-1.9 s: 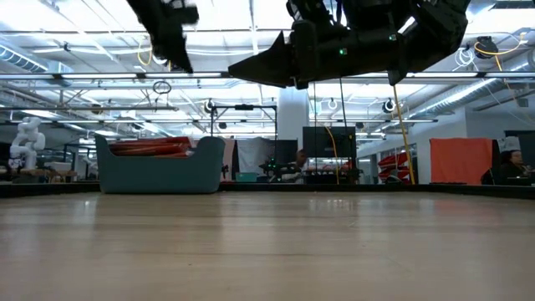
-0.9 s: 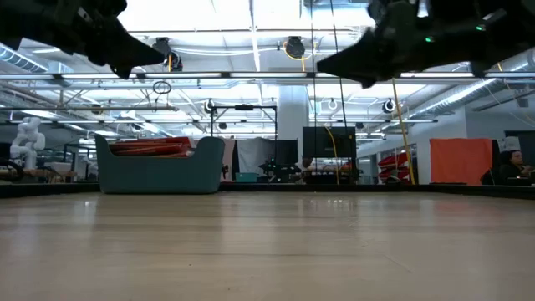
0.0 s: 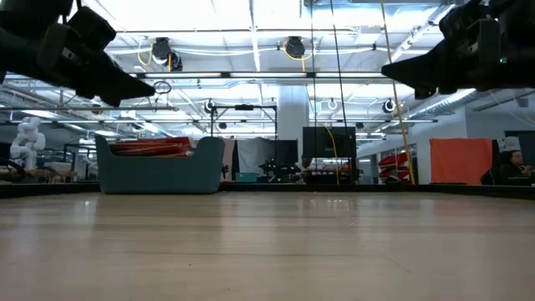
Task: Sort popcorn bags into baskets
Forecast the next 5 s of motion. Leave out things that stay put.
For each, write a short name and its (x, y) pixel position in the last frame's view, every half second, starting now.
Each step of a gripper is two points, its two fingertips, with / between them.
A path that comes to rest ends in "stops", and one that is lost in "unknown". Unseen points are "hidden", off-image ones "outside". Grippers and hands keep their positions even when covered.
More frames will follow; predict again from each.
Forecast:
robot's left gripper: (155, 89)/(155, 89) (141, 74)/(140, 74) (131, 72)/(130, 71) (126, 68)/(126, 68) (124, 61)/(124, 61) (128, 69)/(127, 69) (127, 70)/(126, 69) (127, 70)/(126, 70) (123, 69)/(123, 69) (127, 67)/(127, 67) (117, 62)/(117, 62)
robot's right gripper: (385, 77)/(385, 77) (386, 78)/(386, 78) (386, 82)/(386, 82) (395, 81)/(395, 81) (409, 81)/(409, 81) (413, 80)/(413, 80) (417, 77)/(417, 77) (431, 71)/(431, 71) (432, 63)/(432, 63) stops

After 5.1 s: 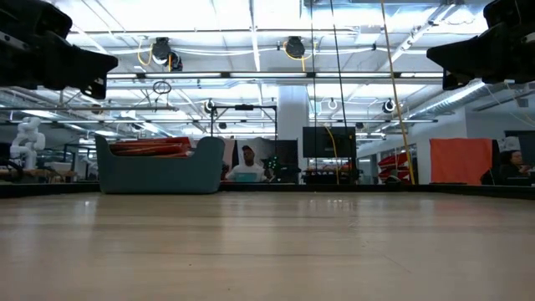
robot's left gripper: (115, 62)/(115, 62) (111, 61)/(108, 60) (112, 63)/(112, 62) (124, 68)/(124, 68) stops

